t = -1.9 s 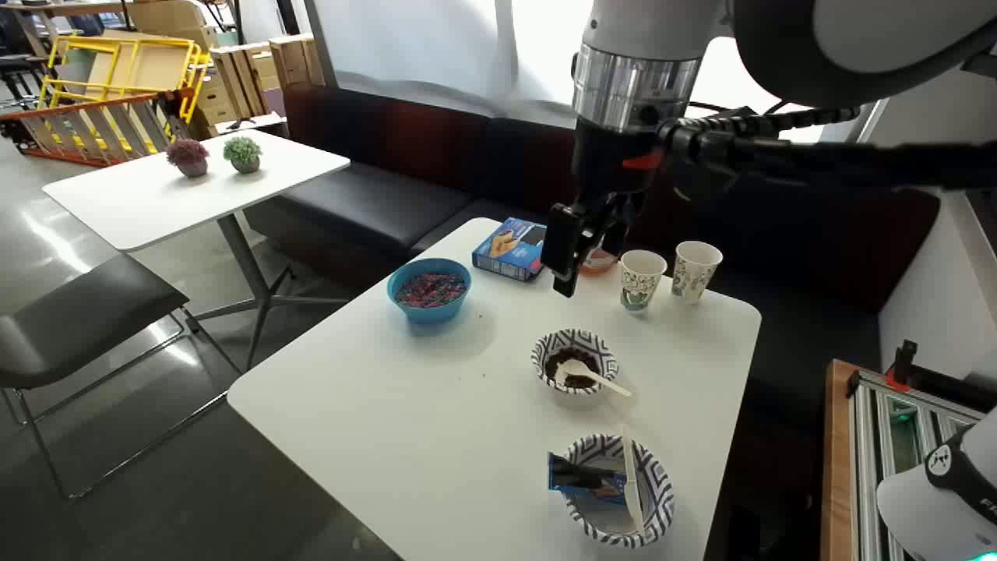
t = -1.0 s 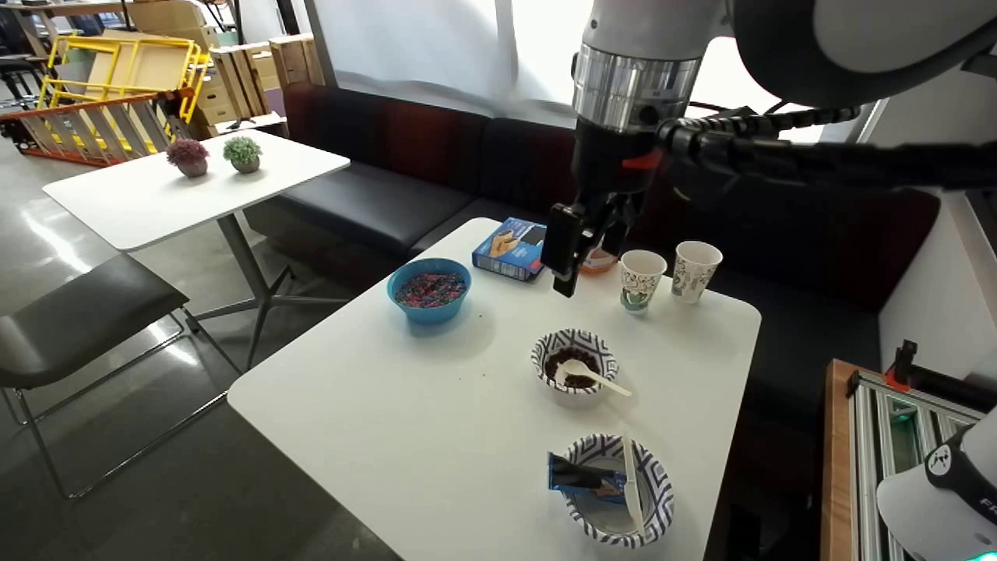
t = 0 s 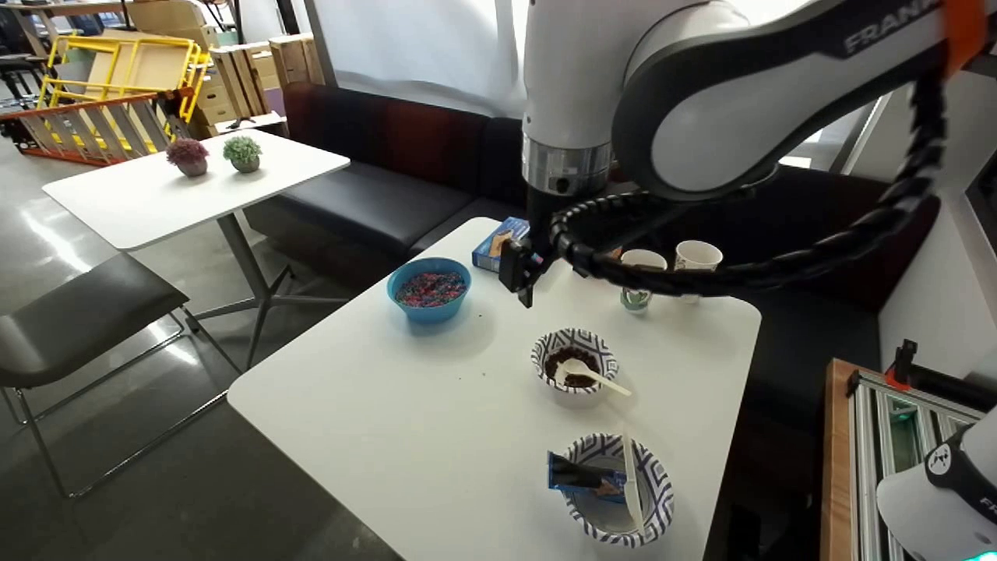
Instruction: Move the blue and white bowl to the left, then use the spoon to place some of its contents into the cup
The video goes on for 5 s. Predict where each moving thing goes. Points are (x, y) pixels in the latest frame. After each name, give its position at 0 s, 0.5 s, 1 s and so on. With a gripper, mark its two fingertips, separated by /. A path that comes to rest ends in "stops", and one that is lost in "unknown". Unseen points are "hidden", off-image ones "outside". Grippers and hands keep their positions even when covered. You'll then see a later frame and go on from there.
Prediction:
blue and white patterned bowl: (575, 366) (575, 366) (575, 366) (575, 366) (575, 366) (575, 366) (575, 366) (572, 366) (558, 374) (532, 381) (513, 391)
cream plastic spoon: (592, 376) (592, 376) (592, 376) (592, 376) (592, 376) (592, 376) (592, 376) (589, 376) (576, 385) (553, 390) (535, 393)
gripper: (579, 273)/(528, 301) (564, 303)/(517, 329) (554, 334)/(509, 360) (554, 339)/(512, 362) (557, 352)/(525, 372) (557, 360)/(533, 373) (555, 367)/(537, 377) (545, 371)/(543, 373) (529, 375)/(528, 376) (501, 391)/(500, 392) (485, 400)/(484, 401)

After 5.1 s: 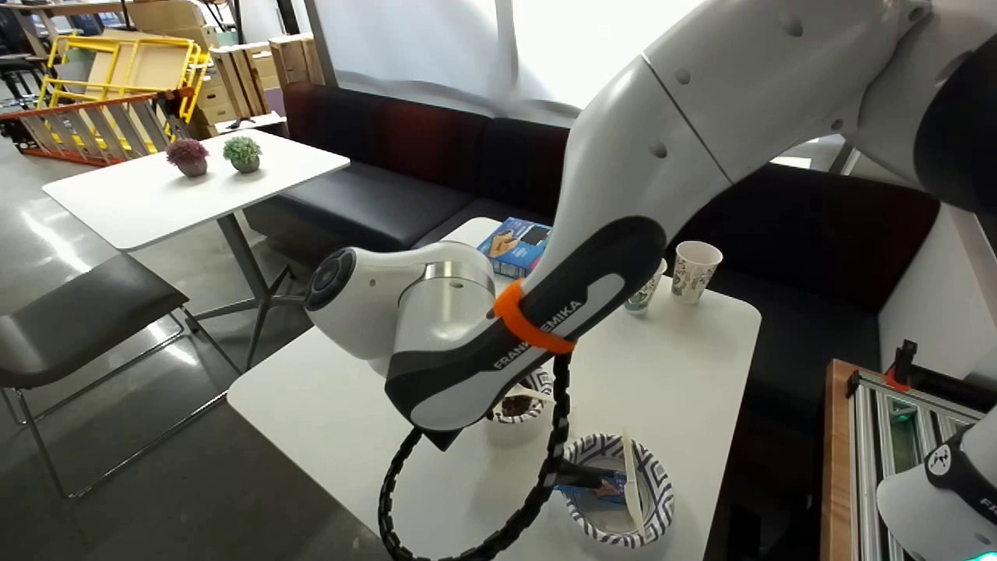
blue and white patterned bowl: (509, 394) (493, 396) stops
cream plastic spoon: (531, 394) hidden (514, 397) stops
gripper: (480, 406)/(479, 407) (462, 411)/(450, 431) (453, 351)/(420, 400) (516, 282)/(495, 321) (524, 281)/(506, 319) (516, 305)/(503, 344) (530, 334)/(524, 375) (530, 363)/(527, 399) (527, 380)/(526, 403) (528, 394)/(526, 413) (524, 394)/(522, 415)

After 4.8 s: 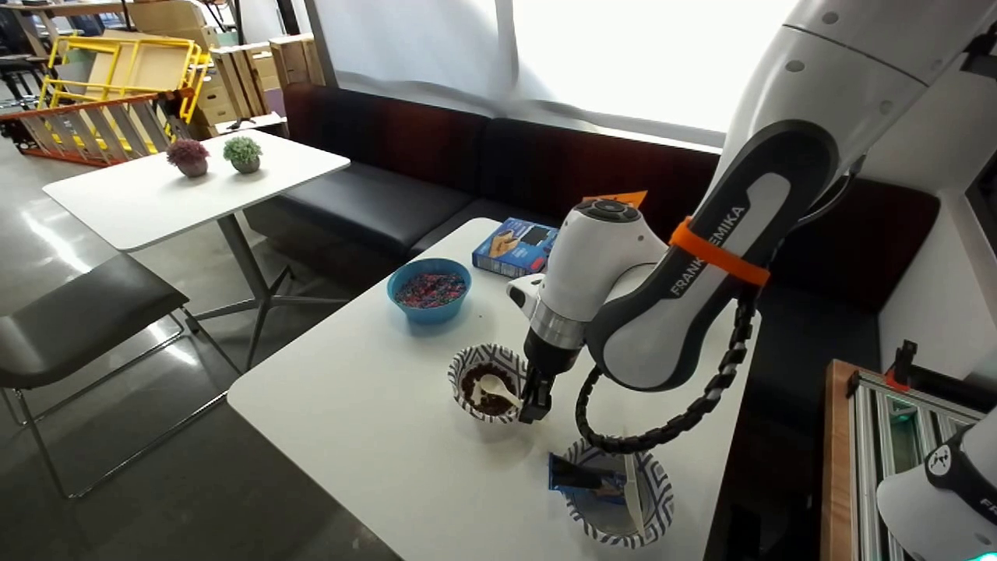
cream plastic spoon: (509, 396) (508, 396) (508, 396) (508, 396) (508, 396) (504, 394) (502, 384) (510, 372) (515, 368) (515, 373) (510, 379)
gripper: (526, 399)/(525, 420) (521, 385)/(519, 404) (518, 387)/(517, 408) (514, 386)/(513, 406) (510, 388)/(509, 403) (509, 394)/(508, 400) (502, 386)/(501, 393) (517, 367)/(517, 374) (519, 367)/(519, 374) (519, 371)/(519, 377) (513, 378)/(512, 385)

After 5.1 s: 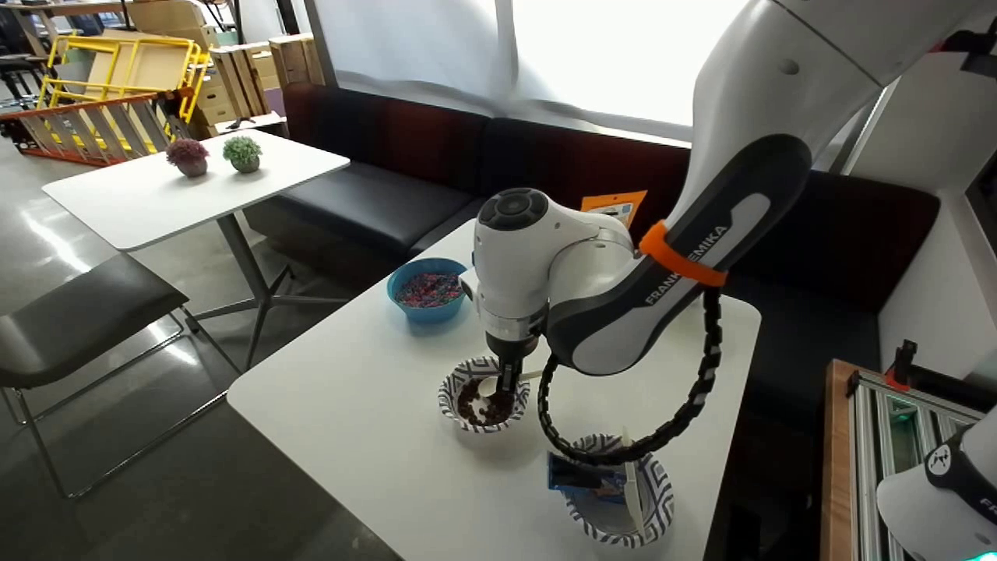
blue and white patterned bowl: (483, 397) (483, 397) (483, 397) (481, 397) (480, 397) (477, 397) (461, 395) (458, 397) (456, 400) (453, 406) (452, 410)
cream plastic spoon: (509, 380) (513, 379) (516, 380) (511, 380) (506, 380) (500, 380) (486, 381) (480, 385) (476, 390) stops
gripper: (512, 378)/(511, 385) (518, 376)/(517, 383) (526, 376)/(524, 383) (523, 378)/(521, 386) (513, 378)/(511, 385) (501, 379)/(499, 386) (484, 378)/(482, 385) (477, 384)/(477, 391) (473, 388)/(473, 395) (468, 397)/(469, 403) (464, 400)/(465, 406)

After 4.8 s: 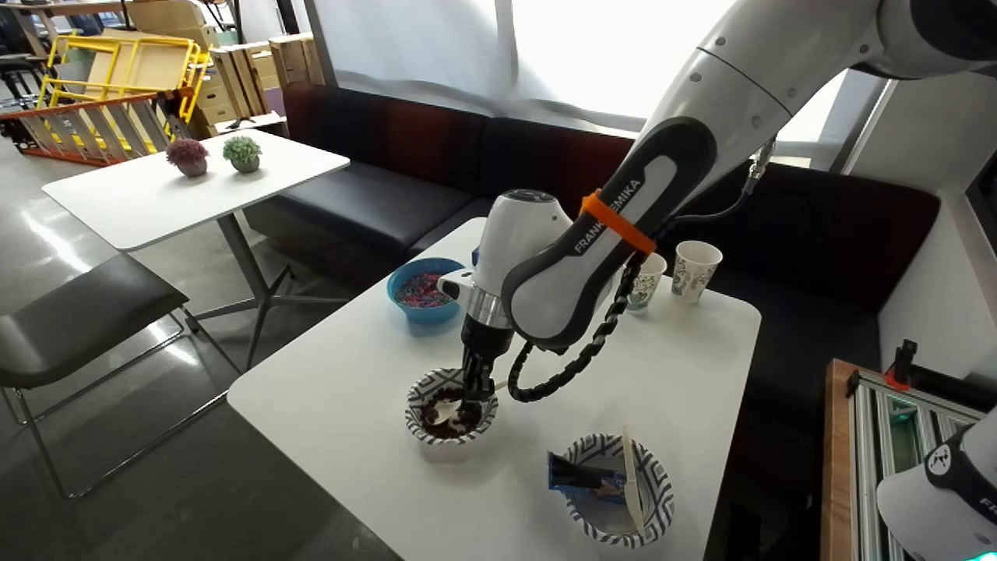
cream plastic spoon: (470, 402) (475, 386) (480, 370) (488, 348) (531, 312) (559, 279) (578, 269) (595, 264) (612, 259) (628, 256) (646, 257)
gripper: (466, 401)/(467, 407) (461, 390)/(463, 396) (474, 382)/(476, 387) (491, 353)/(493, 358) (531, 314)/(531, 319) (560, 282)/(557, 285) (591, 267)/(586, 268) (605, 263)/(600, 263) (606, 262)/(601, 263) (620, 257)/(615, 258) (637, 256)/(632, 256)

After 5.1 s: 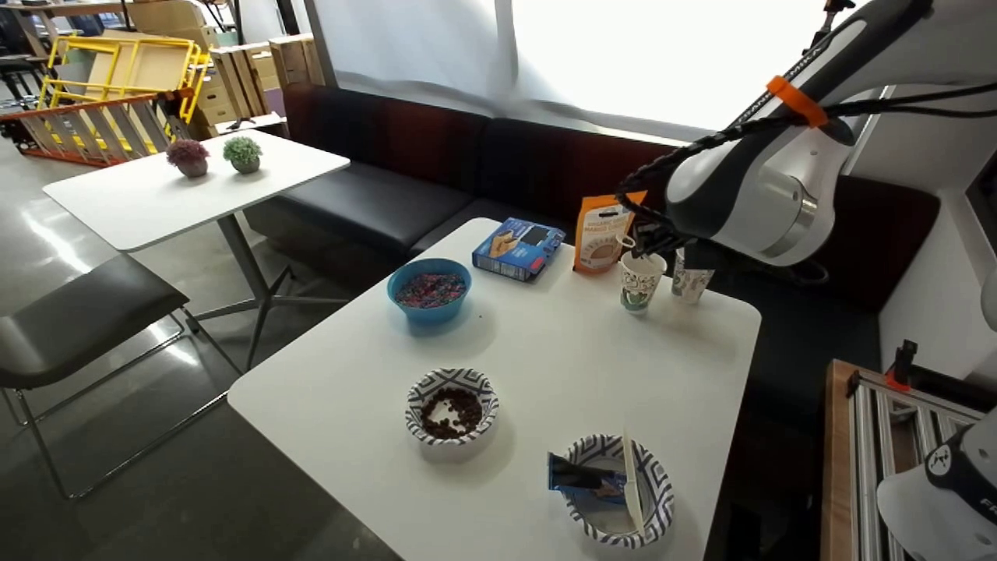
cream plastic spoon: (648, 257) (654, 263) (655, 267) (655, 270) (654, 267) (652, 260) (650, 255) (654, 252) (646, 237) (629, 225) (584, 232)
gripper: (640, 256)/(634, 256) (651, 261)/(645, 261) (651, 275)/(645, 274) (653, 279)/(648, 278) (652, 275)/(648, 273) (651, 267)/(647, 264) (649, 265)/(645, 261) (654, 260)/(651, 256) (649, 250)/(647, 246) (626, 230)/(623, 229) (586, 238)/(583, 240)

